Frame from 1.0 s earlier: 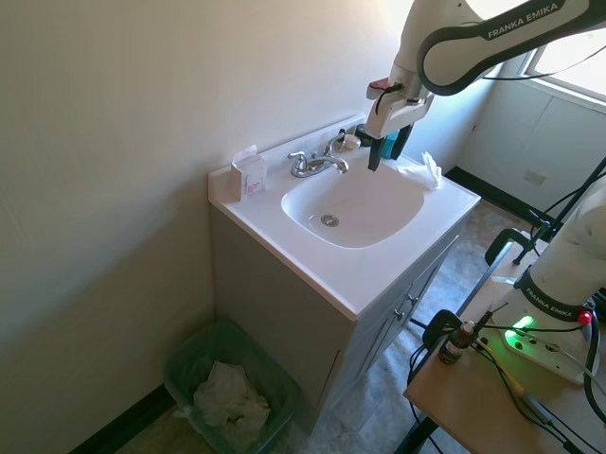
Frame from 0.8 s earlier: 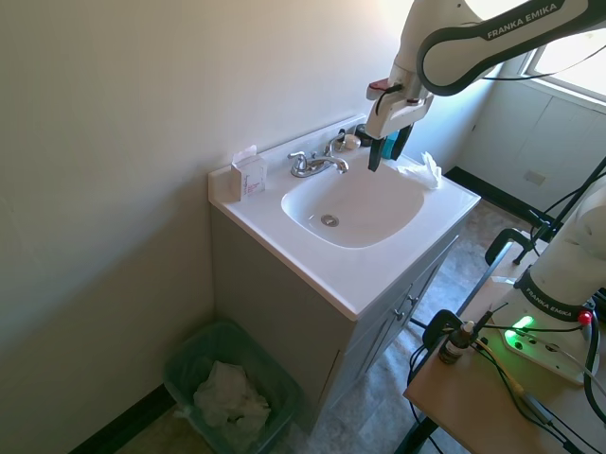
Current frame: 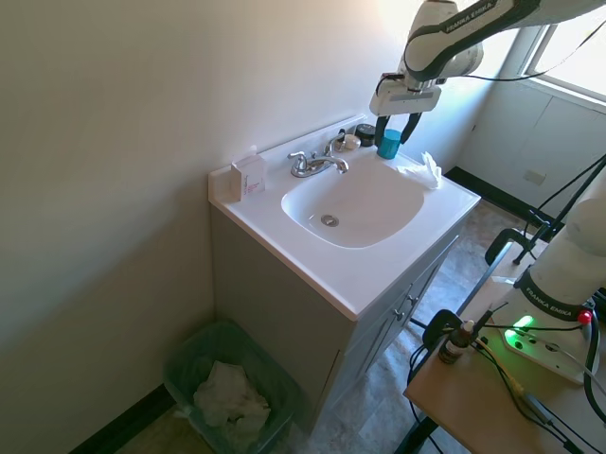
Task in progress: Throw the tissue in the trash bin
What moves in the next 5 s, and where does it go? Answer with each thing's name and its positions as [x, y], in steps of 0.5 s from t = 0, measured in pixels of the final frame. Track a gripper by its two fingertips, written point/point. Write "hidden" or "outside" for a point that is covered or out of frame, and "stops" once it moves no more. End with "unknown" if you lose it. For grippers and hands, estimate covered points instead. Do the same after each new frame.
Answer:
crumpled white tissue: [423, 173] [423, 173] [423, 173] [423, 173] [423, 173] [422, 174] [420, 162] [400, 140] [370, 115] [328, 130] [278, 182]
black two-finger gripper: [377, 147]/[401, 144] [396, 149]/[421, 147] [408, 158]/[433, 156] [410, 165]/[433, 161] [413, 170]/[432, 166] [417, 170]/[429, 166] [418, 158]/[425, 155] [400, 134]/[405, 132] [370, 108]/[375, 106] [325, 120]/[332, 117] [273, 172]/[281, 169]

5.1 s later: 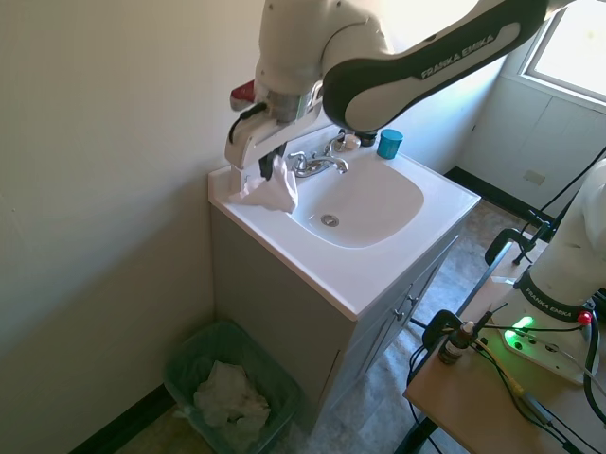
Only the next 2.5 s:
crumpled white tissue: [271, 189] [247, 241] [234, 275] [226, 320] [219, 378] [215, 409]
black two-finger gripper: [266, 180]/[274, 176] [240, 232]/[247, 227] [227, 266]/[233, 262] [219, 257]/[233, 248] [212, 226]/[239, 208] [208, 209]/[241, 187]

